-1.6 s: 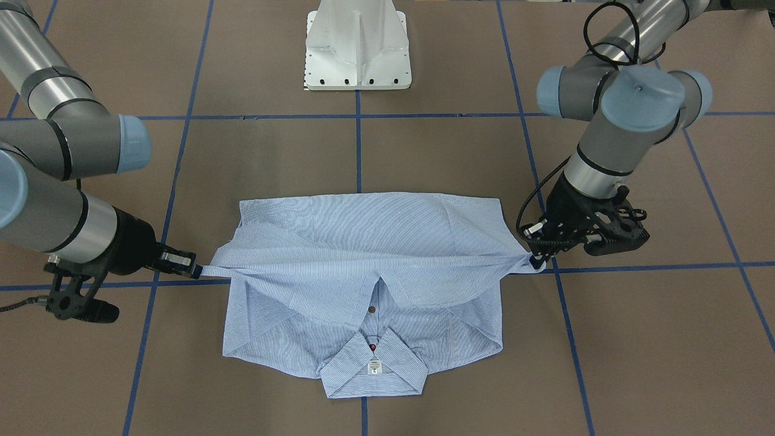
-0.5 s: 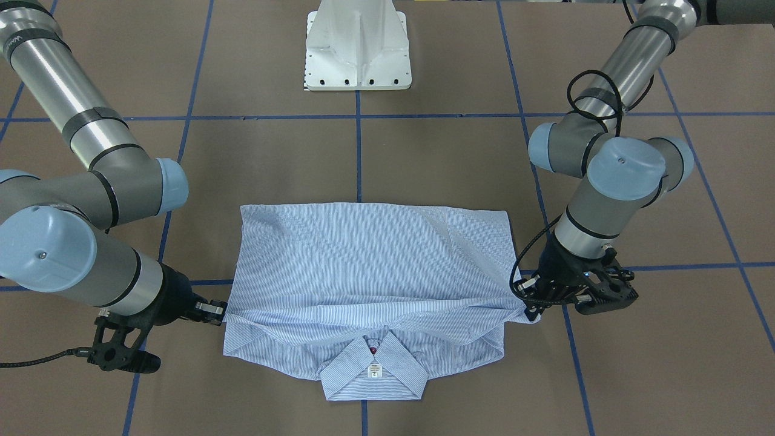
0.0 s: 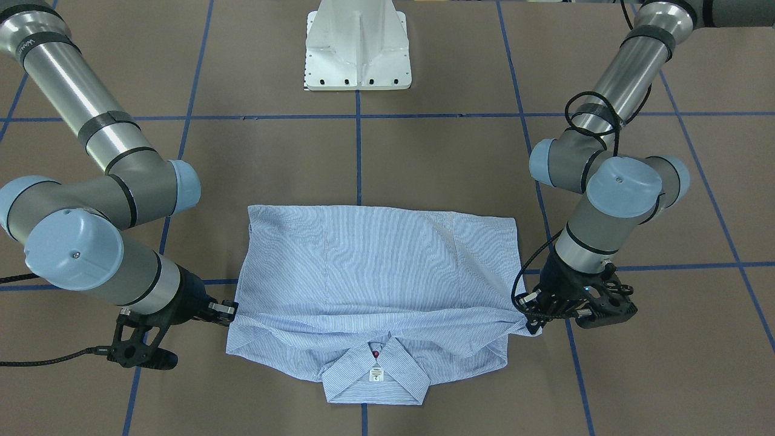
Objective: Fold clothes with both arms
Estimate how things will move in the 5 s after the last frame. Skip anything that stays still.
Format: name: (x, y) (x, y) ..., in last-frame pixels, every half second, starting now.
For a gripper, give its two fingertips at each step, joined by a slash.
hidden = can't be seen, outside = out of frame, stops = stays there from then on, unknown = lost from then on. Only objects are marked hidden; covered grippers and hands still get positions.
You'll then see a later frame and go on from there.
light blue striped shirt: (379, 294) (379, 294) (379, 294) (379, 294) (379, 294) (379, 294) (379, 294) (360, 269) (331, 231) (302, 194) (291, 176)
robot's left gripper: (532, 330)/(530, 331) (565, 340)/(533, 347) (614, 330)/(570, 341) (616, 301)/(570, 311) (613, 289)/(566, 298) (611, 287)/(564, 295) (610, 284)/(563, 292) (609, 282)/(561, 289) (606, 275)/(557, 282) (606, 272)/(556, 279) (604, 269)/(555, 274)
robot's right gripper: (228, 320)/(227, 320) (237, 322)/(225, 321) (257, 300)/(214, 300) (271, 234)/(231, 234) (279, 217)/(241, 216) (274, 216)/(243, 215) (271, 212)/(245, 211) (263, 204)/(263, 204) (233, 166)/(232, 166) (223, 90)/(223, 90) (248, 40)/(245, 40)

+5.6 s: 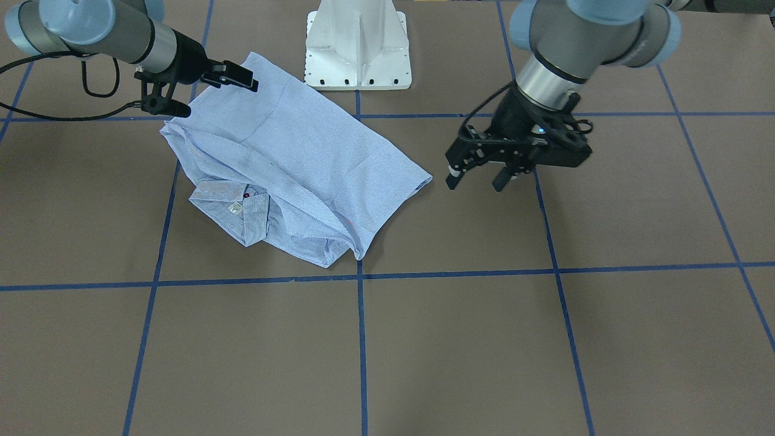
light blue striped shirt: (291, 166) (291, 166) (291, 166) (291, 166) (291, 166) (291, 166) (292, 168) (296, 171) (300, 175) (328, 210) (338, 227)
robot's left gripper: (496, 191)/(453, 189) (437, 165)/(402, 164) (440, 182)/(407, 186) (438, 178)/(405, 182) (433, 172)/(401, 176) (430, 174)/(402, 178) (424, 176)/(404, 179) (413, 177)/(409, 178) (421, 197)/(420, 197) (443, 262)/(443, 263) (443, 303)/(443, 304)
robot's right gripper: (256, 85)/(223, 82) (256, 119)/(222, 120) (259, 125)/(224, 128) (259, 125)/(225, 128) (259, 126)/(224, 129) (257, 128)/(223, 130) stops

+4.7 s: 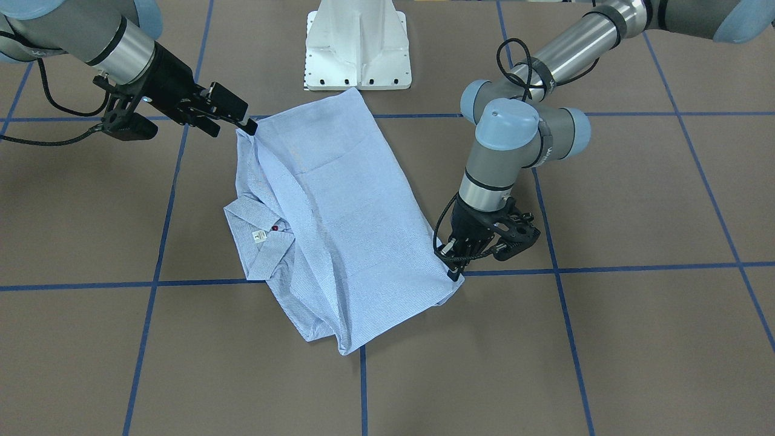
light blue striped shirt: (338, 222) (338, 230) (339, 239) (339, 248) stops
robot's left gripper: (452, 278)/(452, 278) (433, 319)/(433, 319) (427, 336)/(424, 336) (457, 304)/(425, 309) (500, 256)/(462, 257) (507, 253)/(469, 254) (507, 253)/(470, 254) (507, 253)/(470, 254) (506, 252)/(468, 254) (503, 251)/(465, 253) (498, 248)/(461, 249)
robot's right gripper: (254, 131)/(220, 133) (257, 133)/(222, 135) (264, 138)/(229, 142) (282, 149)/(242, 157) (315, 166)/(271, 174) (323, 181)/(281, 190) (316, 180)/(276, 189) (310, 183)/(270, 194) (297, 189)/(257, 199) (270, 201)/(228, 212) (224, 211)/(180, 223)

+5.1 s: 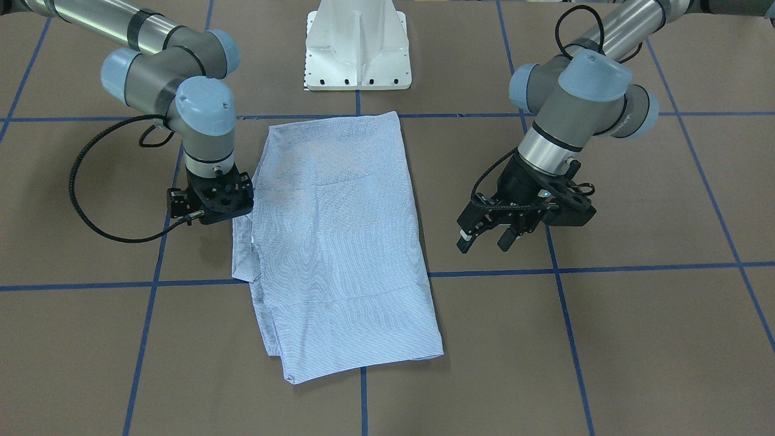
robot's left gripper: (498, 247)/(460, 248) (485, 232)/(448, 233) (431, 170)/(399, 169) (411, 130)/(382, 132) (404, 114)/(376, 118) (398, 114)/(374, 118) (400, 122)/(380, 125) (396, 123)/(379, 126) (392, 124)/(381, 127) (385, 124)/(384, 124) (382, 122)/(382, 122)
robot's right gripper: (220, 211)/(176, 223) (238, 186)/(192, 200) (260, 150)/(214, 164) (277, 135)/(234, 150) (284, 125)/(242, 142) (286, 123)/(244, 139) (285, 123)/(244, 140) (285, 123)/(243, 139) (284, 122)/(243, 139) (283, 123)/(241, 139) (297, 127)/(256, 132)

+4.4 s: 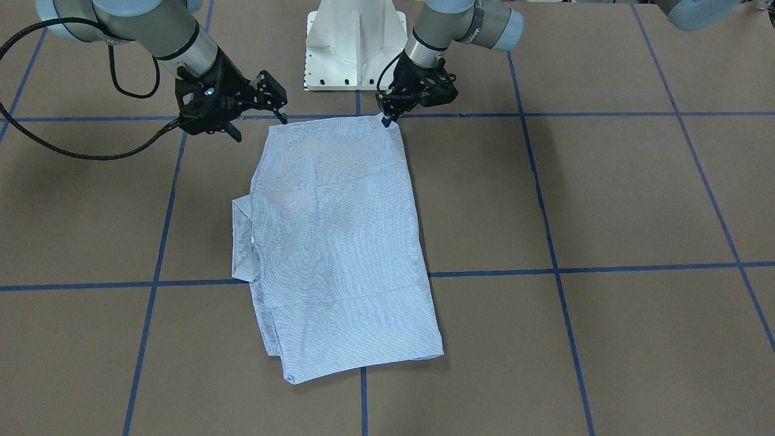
robot's left gripper: (387, 125)/(383, 125) (382, 122)/(382, 122) (381, 122)/(381, 122) (377, 120)/(376, 120) (374, 118)/(373, 118) stops
robot's right gripper: (284, 122)/(242, 139) (293, 126)/(251, 133) (306, 131)/(268, 127) (313, 141)/(276, 133) (311, 147)/(274, 137) (306, 146)/(270, 136) (302, 145)/(266, 135) (301, 144)/(266, 134) (301, 143)/(267, 134) (294, 143)/(277, 138) (288, 141)/(287, 141)

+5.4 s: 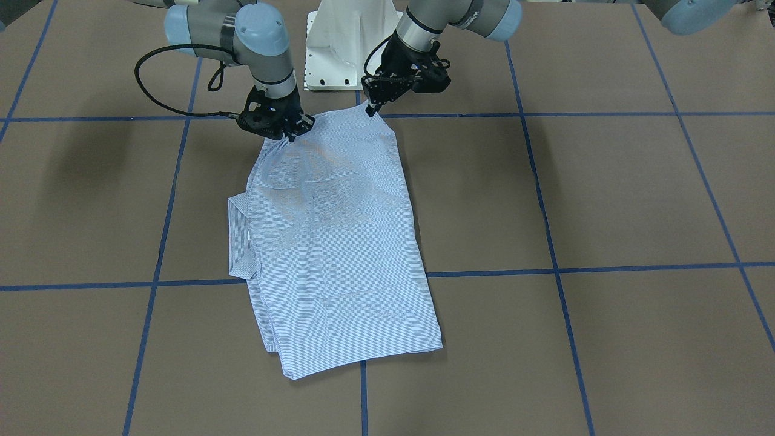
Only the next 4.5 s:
light blue striped shirt: (335, 243) (331, 230) (326, 217) (325, 219) (327, 236) (330, 252) (337, 274) (341, 294) (344, 310) (348, 327)
robot's left gripper: (369, 116)/(369, 116) (371, 110)/(371, 110) (365, 89)/(364, 89) (369, 95)/(369, 95) (374, 135)/(374, 135) (376, 197)/(376, 197) (385, 219)/(385, 219) (386, 253)/(386, 253) (402, 273)/(402, 273) (424, 288)/(423, 288)
robot's right gripper: (291, 140)/(290, 139) (297, 125)/(296, 124) (304, 102)/(304, 101) (298, 110)/(297, 110) (285, 137)/(284, 136) (282, 196)/(281, 196) (288, 254)/(287, 254) (292, 279)/(291, 278) (307, 294)/(306, 294) (303, 311)/(302, 311)

